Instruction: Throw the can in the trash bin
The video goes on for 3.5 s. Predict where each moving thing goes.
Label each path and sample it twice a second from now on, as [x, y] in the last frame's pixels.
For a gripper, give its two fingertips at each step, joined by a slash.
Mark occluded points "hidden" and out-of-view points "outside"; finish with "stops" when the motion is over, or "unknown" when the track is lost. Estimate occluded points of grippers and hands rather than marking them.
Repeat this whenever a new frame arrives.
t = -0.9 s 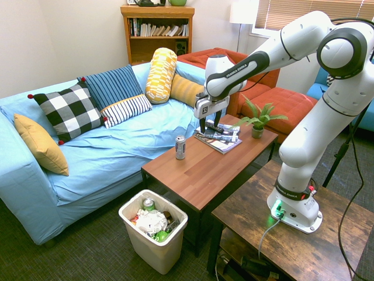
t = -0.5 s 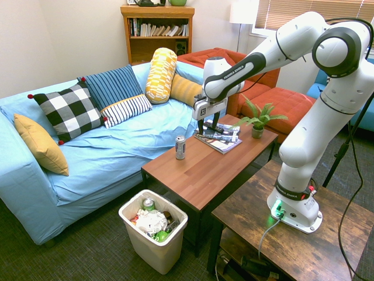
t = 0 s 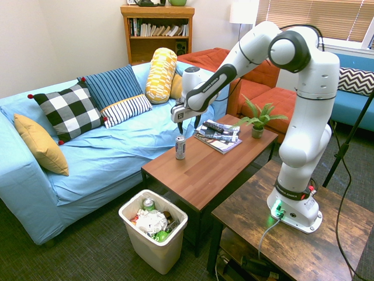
silver drink can: [180, 148] [180, 148] [180, 148] [180, 148] [181, 148] [167, 160] [153, 173] [143, 181]
robot gripper: [181, 134]/[195, 128] [173, 140]/[187, 135] [175, 143]/[188, 138] [175, 147]/[188, 142] [176, 147]/[187, 143] [163, 161]/[172, 156] [149, 175]/[157, 169] [140, 184]/[147, 177]

